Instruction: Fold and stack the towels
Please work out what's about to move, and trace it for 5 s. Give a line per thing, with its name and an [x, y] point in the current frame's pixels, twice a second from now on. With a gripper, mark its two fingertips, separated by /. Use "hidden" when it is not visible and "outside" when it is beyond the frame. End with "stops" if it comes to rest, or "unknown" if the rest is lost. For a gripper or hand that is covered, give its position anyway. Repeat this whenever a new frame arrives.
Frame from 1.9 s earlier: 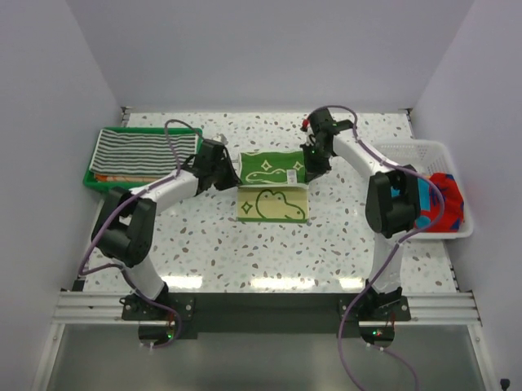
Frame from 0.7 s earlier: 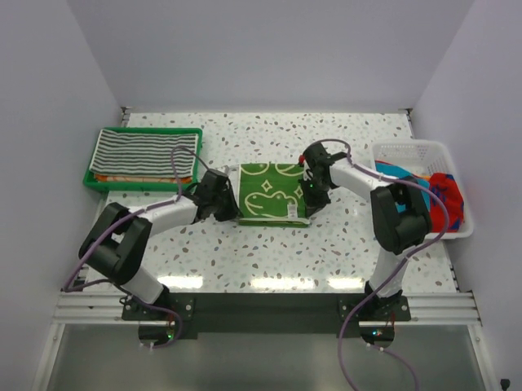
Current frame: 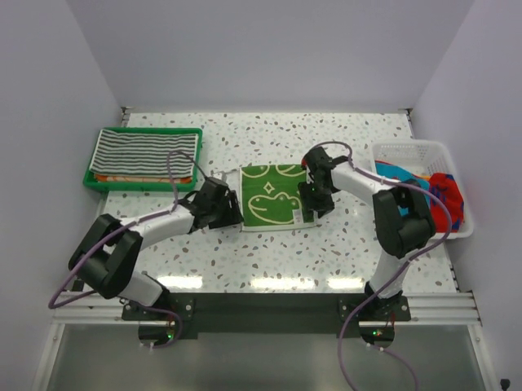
green patterned towel: [277, 197] [277, 197] [277, 202] [273, 213] [270, 220] [270, 216] [270, 216] [270, 216] [270, 216] [270, 216] [266, 215]
robot's left gripper: [227, 222]/[243, 219] [243, 203]/[251, 203] [246, 219]/[250, 219] [235, 221]/[249, 219] [241, 194]/[244, 194] [234, 189]/[243, 188] [230, 154]/[247, 165] [238, 176]/[245, 185] [241, 180]/[246, 187] [243, 185]/[243, 185] [240, 183]/[240, 183]
robot's right gripper: [306, 218]/[317, 216] [303, 208]/[309, 207] [303, 224]/[309, 224] [298, 223]/[305, 223] [292, 187]/[295, 187] [299, 185]/[303, 185] [301, 168]/[310, 162] [300, 182]/[305, 177] [300, 184]/[301, 183] stops

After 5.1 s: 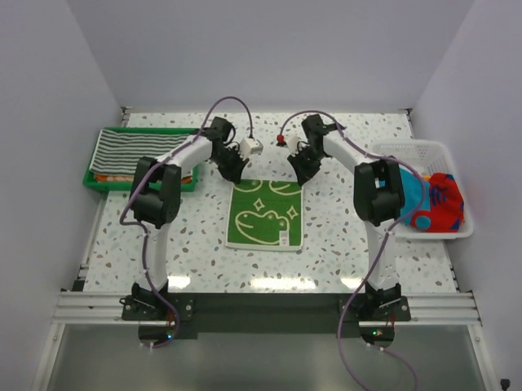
green patterned towel: [265, 215] [263, 216] [263, 223] [263, 228] [263, 229] stops
robot's left gripper: [240, 182]/[240, 182] [236, 187]/[236, 187] [232, 205]/[232, 205] [230, 215]/[230, 215] [230, 225]/[230, 225] [230, 235]/[230, 235] [229, 235]/[229, 235] [229, 238]/[230, 238] [219, 234]/[232, 237] [232, 233]/[241, 234] [232, 243]/[233, 243]
robot's right gripper: [300, 184]/[300, 184] [298, 185]/[298, 185] [302, 211]/[302, 211] [301, 214]/[301, 214] [302, 225]/[302, 225] [301, 230]/[301, 230] [301, 230]/[301, 230] [300, 236]/[300, 236] [295, 246]/[299, 244] [289, 236]/[296, 233] [294, 247]/[297, 246]

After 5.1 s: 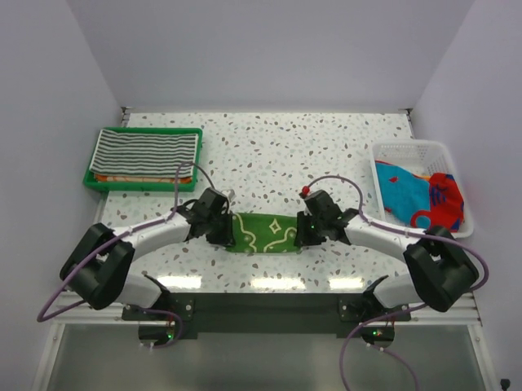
green patterned towel: [263, 233] [264, 232] [268, 230] [274, 226] stops
robot's left gripper: [232, 243]/[234, 243] [232, 243]/[235, 243] [241, 241]/[244, 241] [244, 235]/[248, 235] [240, 236]/[247, 235] [200, 202]/[222, 194] [174, 210]/[198, 202] [173, 214]/[197, 206] [179, 216]/[202, 209] [210, 224]/[230, 215] [226, 227]/[243, 215]
robot's right gripper: [295, 243]/[298, 243] [288, 215]/[292, 214] [296, 212]/[299, 212] [299, 213]/[304, 212] [303, 232]/[307, 232] [264, 228]/[283, 218] [233, 248]/[246, 232] [236, 250]/[244, 239] [241, 243]/[242, 241] [244, 235]/[246, 234] [244, 237]/[245, 236]

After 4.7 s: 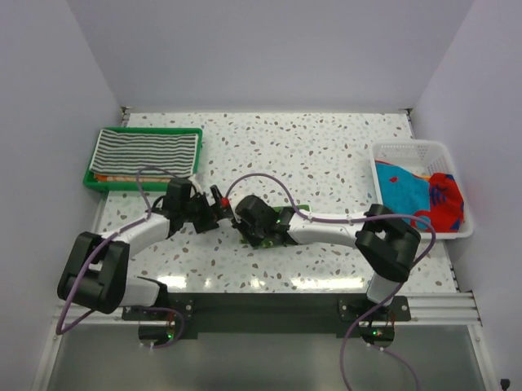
robot's left gripper: [219, 225]/[237, 214] [220, 225]/[238, 213] [201, 223]/[221, 213] [225, 240]/[242, 234] [234, 241]/[244, 238] [237, 240]/[238, 240] [234, 240]/[241, 238] [207, 226]/[229, 218] [174, 216]/[198, 206] stops
robot's right gripper: [245, 238]/[246, 236] [243, 235]/[248, 230] [247, 234]/[262, 222] [307, 224]/[322, 224] [311, 232]/[320, 233] [314, 235]/[315, 236] [318, 236]/[319, 236] [282, 215]/[296, 212] [233, 230]/[250, 222] [237, 235]/[248, 229] [245, 231]/[245, 231]

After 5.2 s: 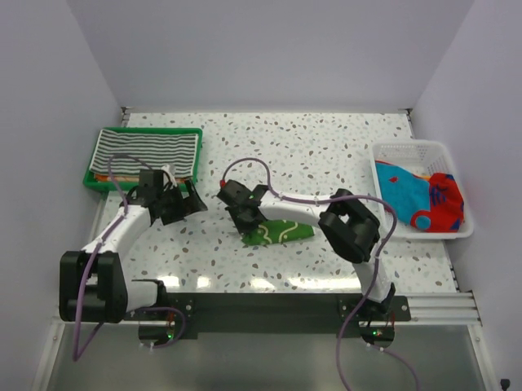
green patterned towel: [277, 224] [276, 225] [273, 224] [271, 225] [256, 209] [206, 168] [171, 156] [162, 156] [157, 157] stops
robot's left gripper: [185, 217]/[207, 208] [214, 219]/[232, 207] [229, 224]/[245, 212] [244, 222]/[246, 220] [234, 199]/[235, 199] [184, 148]/[186, 148] [146, 143]/[147, 143] [123, 146]/[140, 148] [121, 136]/[151, 133] [180, 190]/[208, 192] [185, 191]/[211, 193]
robot's right gripper: [244, 232]/[244, 232] [243, 235]/[243, 235] [242, 230]/[242, 230] [241, 228]/[241, 228] [239, 224]/[261, 216] [269, 220]/[294, 210] [272, 223]/[297, 211] [273, 222]/[298, 210] [321, 184]/[351, 183] [409, 178]/[434, 192] [400, 207]/[408, 211]

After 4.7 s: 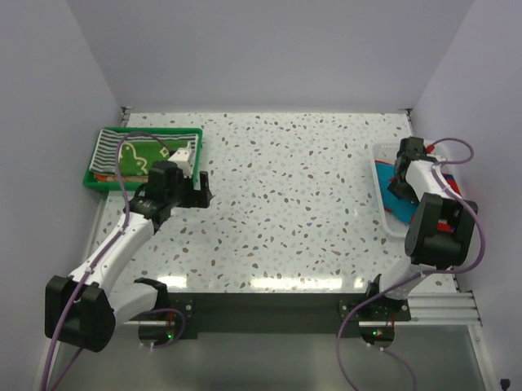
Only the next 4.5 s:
red and blue towel: [419, 197] [417, 196] [394, 160] [271, 184] [244, 214] [247, 215] [256, 213] stops
robot's left gripper: [184, 193]/[211, 195] [185, 191]/[212, 194] [186, 191]/[212, 194] [184, 191]/[210, 193] [201, 195]/[224, 197] [210, 225]/[222, 224] [216, 239]/[224, 236] [236, 265]/[250, 260] [240, 179]/[258, 180] [242, 139]/[252, 143]
robot's right gripper: [401, 197]/[422, 209] [405, 207]/[405, 207] [391, 124]/[391, 124] [276, 184]/[282, 181] [288, 205]/[301, 199] [262, 188]/[267, 186] [264, 184]/[270, 182] [283, 175]/[293, 173] [313, 155]/[322, 153] [313, 161]/[319, 160]

